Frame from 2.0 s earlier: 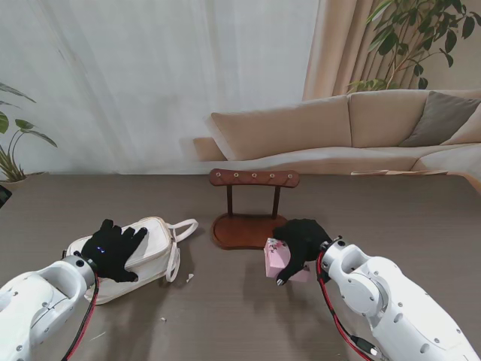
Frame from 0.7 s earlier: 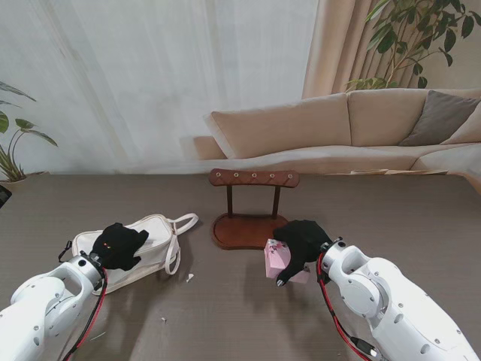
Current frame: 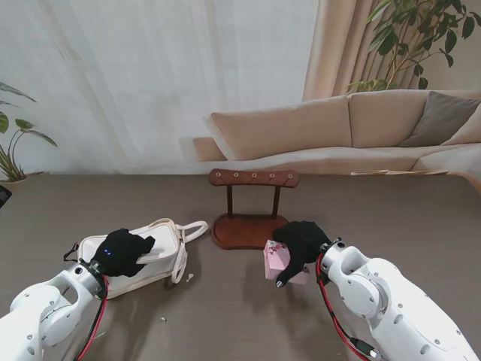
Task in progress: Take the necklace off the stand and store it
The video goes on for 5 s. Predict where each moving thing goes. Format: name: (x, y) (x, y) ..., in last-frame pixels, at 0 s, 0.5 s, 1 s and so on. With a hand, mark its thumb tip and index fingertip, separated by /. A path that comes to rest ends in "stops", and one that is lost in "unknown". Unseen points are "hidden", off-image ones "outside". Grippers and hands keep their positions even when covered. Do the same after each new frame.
white zippered bag: (132, 257) (154, 269) (177, 276) (196, 277) (203, 276) (204, 281) (204, 281) (202, 273) (200, 268) (198, 264) (197, 262)
pink floral gift box: (286, 262) (287, 261) (290, 259) (294, 256) (295, 254) (294, 255) (293, 254) (290, 252) (276, 257) (259, 263) (239, 263)
left robot hand: (146, 265)/(153, 240) (163, 274)/(173, 251) (185, 282)/(197, 259) (205, 283)/(217, 261) (212, 281)/(224, 259) (212, 273)/(224, 252) (208, 259)/(216, 239) (195, 240)/(199, 218) (188, 231)/(190, 209) (183, 224)/(183, 203) (179, 223)/(176, 202)
right robot hand: (279, 284)/(273, 235) (281, 283)/(275, 233) (284, 281)/(278, 232) (287, 278)/(281, 229) (288, 276)/(283, 227) (288, 276)/(282, 228) (286, 277)/(280, 227) (284, 277)/(276, 225) (271, 283)/(261, 228) (256, 291)/(242, 233) (236, 293)/(221, 233)

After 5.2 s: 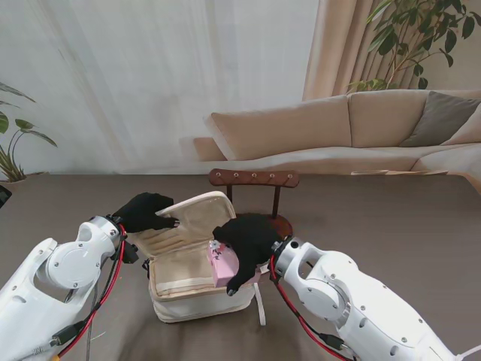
pink floral gift box: (233, 262) (217, 262) (209, 257) (207, 260) (207, 259) (207, 263) stops
left robot hand: (177, 223)/(174, 202) (177, 224)/(171, 205) (178, 229)/(171, 210) (176, 229)/(169, 208) (174, 229)/(168, 208) (174, 229)/(167, 208) (173, 230)/(167, 210) (173, 230)/(167, 210) (173, 230)/(167, 210) (174, 230)/(169, 209) (175, 228)/(170, 207)
right robot hand: (230, 293)/(215, 233) (215, 292)/(198, 233) (207, 286)/(191, 229) (205, 288)/(189, 233) (207, 287)/(189, 233) (207, 289)/(186, 238) (206, 287)/(184, 240) (207, 282)/(186, 239) (213, 273)/(199, 234) (228, 269)/(221, 239) (229, 279)/(226, 251)

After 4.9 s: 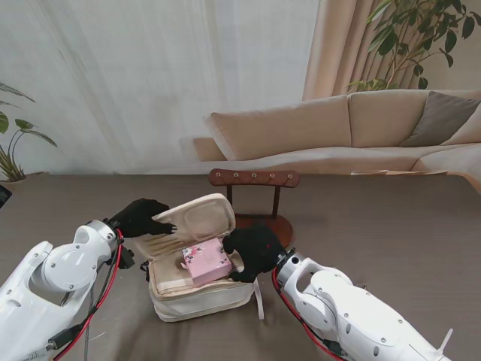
white zippered bag: (196, 261) (196, 260) (198, 264) (200, 272) (201, 281) (201, 284) (200, 283) stops
pink floral gift box: (207, 262) (195, 268) (196, 268) (196, 269) (197, 272) (197, 277) (196, 278) (195, 277) (194, 277) hidden hidden
left robot hand: (175, 229)/(170, 208) (176, 226)/(171, 205) (178, 235)/(176, 213) (182, 252)/(182, 227) (184, 271)/(186, 245) (185, 286)/(187, 259) (174, 291)/(175, 264) (162, 289)/(158, 271) (143, 277)/(137, 265) (123, 286)/(124, 267) (126, 296)/(135, 267)
right robot hand: (231, 278)/(227, 250) (219, 285)/(218, 260) (229, 273)/(222, 242) (229, 254)/(226, 224) (218, 262)/(211, 225) (201, 295)/(187, 256) (196, 302)/(182, 266) (198, 293)/(183, 267) (197, 294)/(182, 274) (199, 308)/(181, 279) (197, 309)/(182, 280)

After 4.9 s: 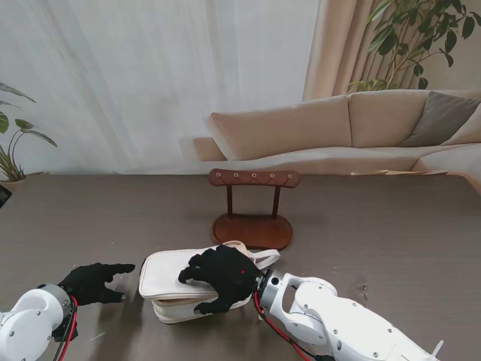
left robot hand: (124, 297)/(134, 267) (134, 290)/(143, 269) (142, 284)/(147, 262) (144, 280)/(147, 264) (140, 283)/(143, 268) (136, 288)/(140, 274) (136, 295)/(139, 283) (142, 299)/(143, 289) (151, 302)/(146, 294) (157, 312)/(151, 299) (169, 323)/(161, 303)
right robot hand: (196, 310)/(181, 281) (199, 307)/(184, 278) (199, 305)/(185, 277) (200, 304)/(186, 276) (200, 308)/(184, 275) (201, 315)/(182, 275) (199, 325)/(175, 282) (201, 327)/(171, 291) (213, 313)/(171, 286) (213, 311)/(171, 282) (215, 309)/(175, 279)

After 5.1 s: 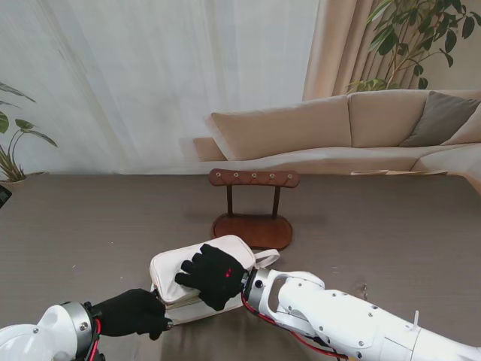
left robot hand: (171, 325)/(162, 304) (183, 332)/(174, 311) (195, 331)/(186, 312) (207, 331)/(198, 312) (218, 328)/(209, 306) (226, 322)/(217, 295) (220, 325)/(213, 302) (212, 329)/(204, 310) (204, 331)/(195, 312) (197, 335)/(185, 317) (195, 332)/(184, 314)
right robot hand: (216, 308)/(176, 279) (213, 306)/(176, 278) (208, 301)/(177, 277) (202, 296)/(178, 275) (199, 294)/(178, 274) (202, 295)/(179, 273) (203, 300)/(181, 274) (199, 296)/(185, 267) (209, 265)/(205, 235) (226, 255)/(228, 232) (238, 260)/(250, 244)

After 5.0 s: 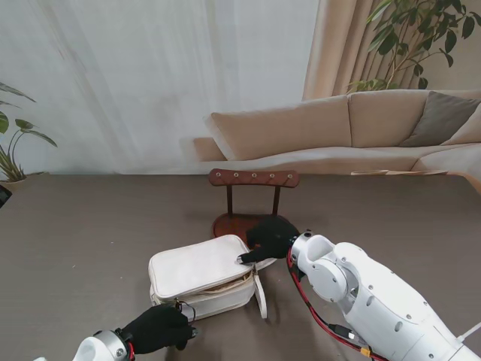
white zippered bag: (201, 278) (198, 278) (184, 275) (184, 268) (184, 264) stops
left robot hand: (195, 332)/(184, 314) (186, 314)/(179, 298) (162, 296)/(160, 284) (155, 275)/(155, 263) (151, 261)/(150, 250) (148, 250)/(147, 241) (146, 259)/(143, 249) (147, 264)/(142, 253) (151, 265)/(147, 251) (153, 256)/(151, 241) (156, 256)/(153, 241)
right robot hand: (238, 260)/(250, 244) (235, 269)/(245, 253) (225, 284)/(231, 270) (213, 297)/(214, 286) (208, 295)/(208, 286) (209, 284)/(208, 275) (213, 265)/(213, 251) (213, 257)/(214, 242) (207, 266)/(211, 253) (204, 275)/(209, 263) (199, 266)/(198, 249)

